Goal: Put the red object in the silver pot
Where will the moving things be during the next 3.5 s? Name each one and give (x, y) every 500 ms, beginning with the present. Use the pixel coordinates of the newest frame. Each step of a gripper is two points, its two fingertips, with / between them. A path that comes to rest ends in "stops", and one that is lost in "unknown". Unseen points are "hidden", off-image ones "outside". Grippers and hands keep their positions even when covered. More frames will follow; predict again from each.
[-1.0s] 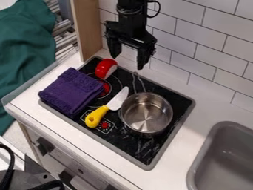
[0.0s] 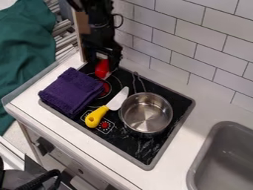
red and white toy sushi: (106, 69) (105, 69) (98, 65) (117, 58) (131, 93) (143, 108) (148, 118) (148, 119)
black robot gripper: (91, 65)/(112, 71) (94, 70)/(112, 75) (91, 66)/(108, 72) (110, 61)/(128, 67) (122, 93)/(143, 101) (132, 104)/(154, 116) (135, 100)/(160, 112) (130, 86)/(157, 97)

